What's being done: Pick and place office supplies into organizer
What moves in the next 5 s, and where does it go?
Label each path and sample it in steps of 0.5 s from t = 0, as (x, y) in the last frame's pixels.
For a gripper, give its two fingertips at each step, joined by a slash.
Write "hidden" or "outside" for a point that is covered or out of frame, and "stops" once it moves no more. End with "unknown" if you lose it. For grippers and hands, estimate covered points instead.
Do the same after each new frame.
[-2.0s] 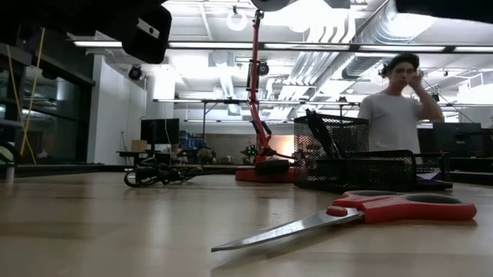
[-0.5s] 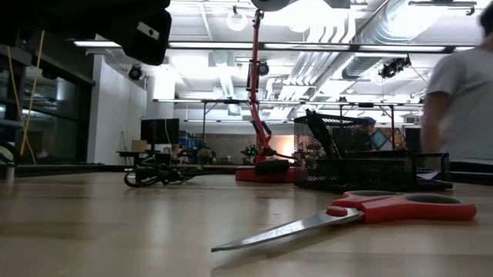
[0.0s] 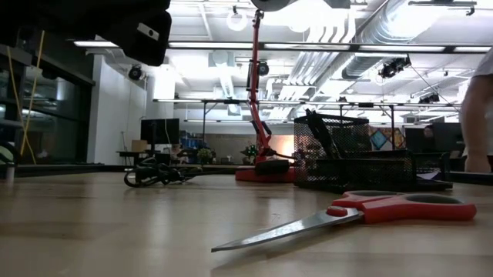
black pen: hidden hidden hidden (491, 195) (488, 197) (483, 199) hidden hidden (387, 30) hidden hidden
robot's right gripper: outside outside outside outside outside outside outside outside (452, 96)/(452, 96) outside outside

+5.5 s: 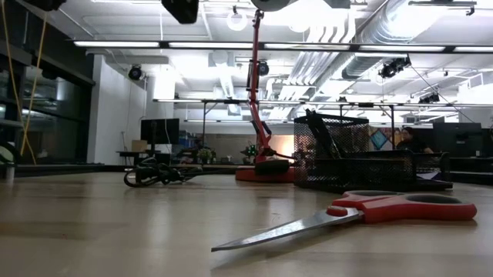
black pen: hidden hidden hidden hidden (294, 42) (300, 60) (310, 91) (319, 122) (326, 138) stops
robot's left gripper: outside outside outside outside outside (280, 28)/(280, 26) (289, 42)/(289, 41) (303, 76)/(304, 73) (304, 60)/(309, 50) outside outside

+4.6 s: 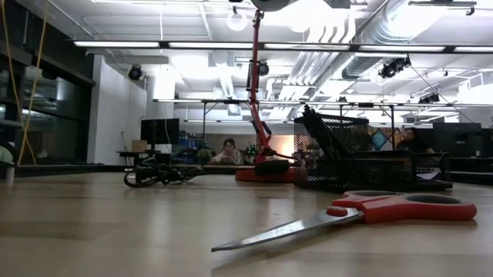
robot's right gripper: outside outside (366, 35)/(373, 38) (432, 56)/(439, 60) (376, 145)/(379, 142) (295, 86)/(297, 92) outside outside (435, 50)/(422, 62) (421, 149)/(406, 152) (389, 182)/(365, 176)

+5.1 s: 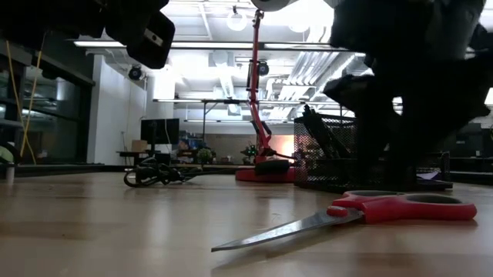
red-handled scissors: (370, 214) (370, 214) (373, 214) (369, 210) (346, 177) (345, 162) (330, 134) (310, 102) (271, 76) (255, 66) (245, 68)
robot's left gripper: outside outside outside outside outside outside (192, 43)/(185, 26) (178, 33)/(173, 4) (190, 32)/(188, 3) (190, 55)/(190, 29) (189, 59)/(189, 32)
robot's right gripper: (385, 183)/(361, 176) (407, 185)/(380, 181) (424, 216)/(395, 207) (415, 217)/(407, 214) (389, 190)/(384, 188) (391, 165)/(390, 165) (390, 153)/(390, 152) (347, 109)/(346, 108) (313, 81)/(313, 81) (299, 74)/(298, 73) (289, 78)/(289, 77)

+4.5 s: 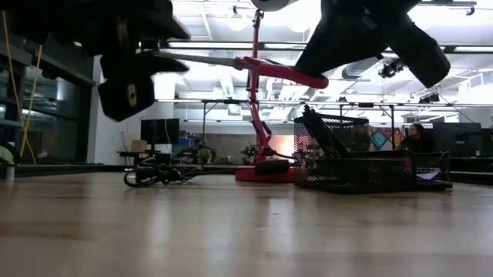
red-handled scissors: (255, 66) (245, 68) (234, 68) (225, 67) (227, 66) (235, 58) (236, 35) (214, 0) hidden hidden hidden
robot's left gripper: (190, 55)/(190, 29) (189, 59)/(189, 32) (187, 63)/(187, 36) (184, 61)/(184, 34) (178, 61)/(177, 59) (181, 64)/(181, 64) (201, 58)/(201, 58) outside outside outside outside
robot's right gripper: (299, 74)/(298, 73) (289, 78)/(289, 77) (280, 76)/(280, 76) (271, 75)/(271, 74) (269, 72)/(268, 71) (295, 56)/(292, 45) outside outside outside outside outside

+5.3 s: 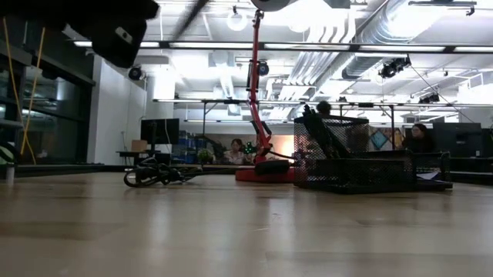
red-handled scissors: (214, 0) (313, 0) hidden hidden hidden (357, 2) (354, 13) (350, 24) (346, 37) (345, 63) (344, 89)
robot's left gripper: outside outside outside outside outside (161, 1)/outside (162, 2)/outside (161, 12)/(149, 1) (161, 17)/(149, 6) stops
robot's right gripper: outside outside outside outside outside outside (354, 17)/(354, 18) (349, 30)/(350, 30) (358, 26)/(358, 26) (371, 63)/(372, 63) (357, 91)/(357, 91)

